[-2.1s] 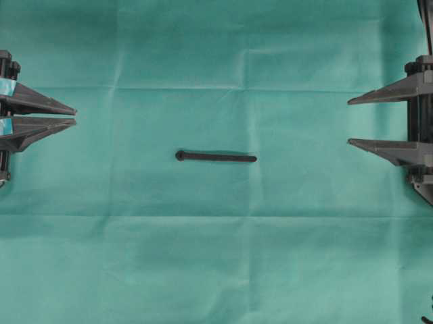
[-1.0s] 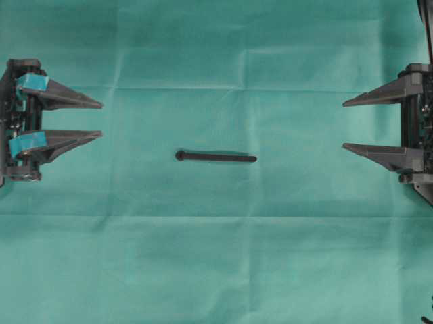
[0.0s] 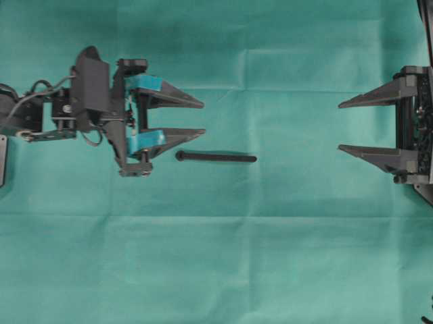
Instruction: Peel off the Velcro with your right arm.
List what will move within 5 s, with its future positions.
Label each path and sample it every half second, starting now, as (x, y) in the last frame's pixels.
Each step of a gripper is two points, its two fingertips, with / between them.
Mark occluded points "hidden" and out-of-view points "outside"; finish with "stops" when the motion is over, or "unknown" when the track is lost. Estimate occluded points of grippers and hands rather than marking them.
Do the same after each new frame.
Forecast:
black Velcro strap: (216, 157) (216, 157) (216, 157) (216, 157) (216, 157) (216, 157) (216, 156) (218, 154) (221, 152) (218, 147) (211, 143)
robot's left gripper: (207, 106)/(208, 137) (219, 118)/(220, 147) (213, 130)/(213, 157) (218, 138)/(218, 163) (220, 145)/(220, 169) (219, 149)/(219, 172) (220, 151)/(220, 171) (221, 158)/(221, 162) (227, 156)/(227, 161) (220, 149)/(220, 154) (209, 152)/(209, 158)
robot's right gripper: (347, 145)/(346, 112) (347, 146)/(346, 112) (347, 146)/(346, 112) (347, 147)/(346, 114) (347, 148)/(346, 115) (347, 148)/(347, 115) (347, 149)/(347, 116) (347, 149)/(347, 117) (348, 149)/(347, 117) (348, 146)/(347, 111) (333, 147)/(332, 111)

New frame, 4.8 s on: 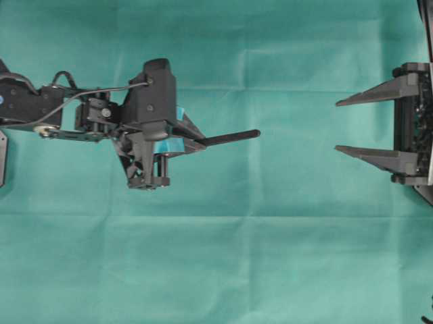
black Velcro strap: (212, 142) (208, 144) (202, 144) (195, 140) (193, 139) stops
robot's left gripper: (211, 146)/(211, 151) (210, 154)/(210, 159) (197, 148)/(198, 152) (193, 145)/(193, 149) (190, 144)/(191, 147) stops
robot's right gripper: (344, 146)/(343, 110) (310, 148)/(310, 113) (287, 142)/(288, 109) (260, 140)/(261, 108) (249, 137)/(250, 105) (242, 137)/(243, 104) (240, 136)/(241, 103) (237, 136)/(238, 104) (237, 133)/(238, 107) (236, 132)/(237, 111) (236, 124)/(237, 116)

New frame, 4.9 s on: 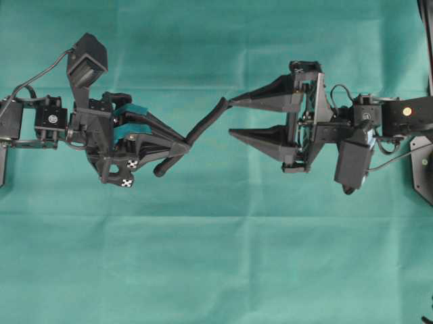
robot's right gripper: (236, 128)/(237, 113) (236, 122)/(236, 116) (235, 120)/(235, 114) (235, 120)/(235, 114) (235, 117)/(235, 117) (235, 118)/(235, 117) (233, 121)/(233, 121) (232, 132)/(232, 132) (226, 138)/(226, 138) (216, 146)/(216, 146) (207, 155)/(207, 155)

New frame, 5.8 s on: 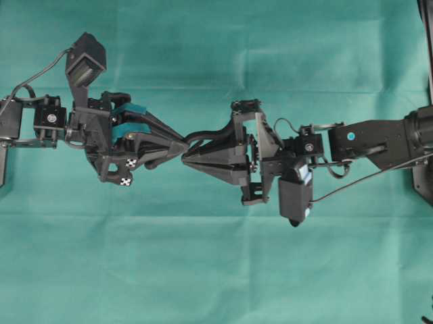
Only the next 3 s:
black Velcro strap: (191, 140) (190, 145) (190, 151) (190, 152) (189, 155) (188, 157) (184, 153)
robot's right gripper: (189, 164)/(189, 164) (181, 176)/(181, 176) (183, 193)/(183, 193) (181, 196)/(181, 196) (165, 204)/(165, 204) (161, 211)/(161, 211) (161, 218)/(161, 218)

